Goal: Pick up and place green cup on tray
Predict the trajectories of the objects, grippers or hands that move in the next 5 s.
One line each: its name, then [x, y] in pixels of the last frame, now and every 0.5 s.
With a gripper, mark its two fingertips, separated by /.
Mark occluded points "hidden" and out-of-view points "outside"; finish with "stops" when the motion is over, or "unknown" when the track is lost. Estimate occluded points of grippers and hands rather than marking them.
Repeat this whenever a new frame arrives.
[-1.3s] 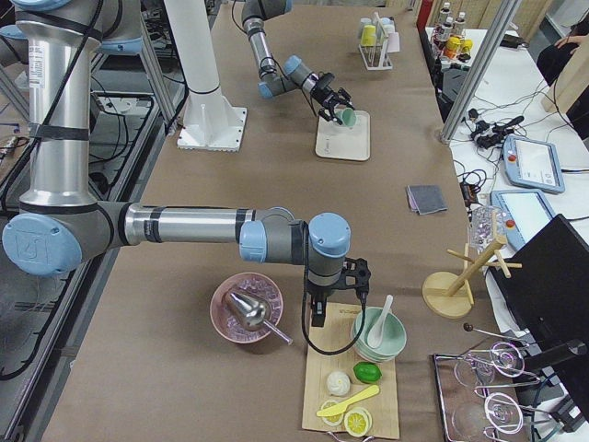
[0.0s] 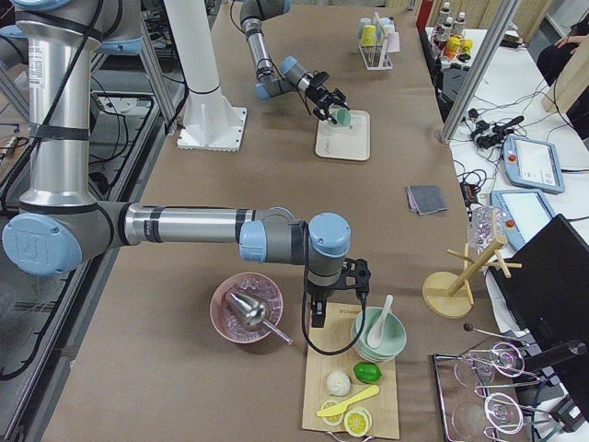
robot's left gripper: [349, 115]/[338, 126] [349, 115]/[337, 126] [348, 115]/[336, 126] [346, 115]/[334, 127] [345, 115]/[333, 127] [345, 115]/[333, 126] [345, 112]/[332, 125] [352, 102]/[338, 115] [373, 75]/[360, 86] [389, 44]/[380, 53] [378, 20]/[374, 26]

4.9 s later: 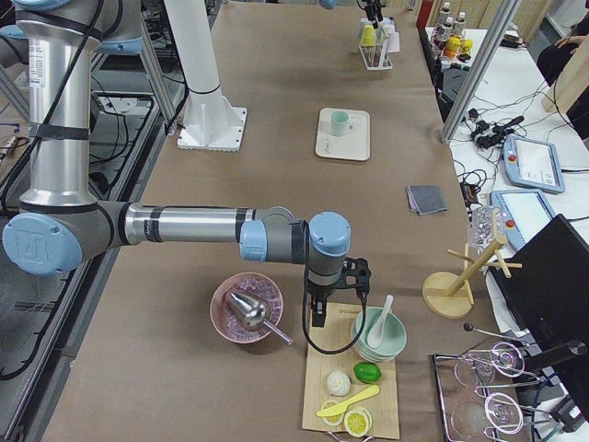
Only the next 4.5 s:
robot's left gripper: [382, 27]/[377, 34] [369, 0]/[369, 4] outside outside outside outside outside outside outside outside

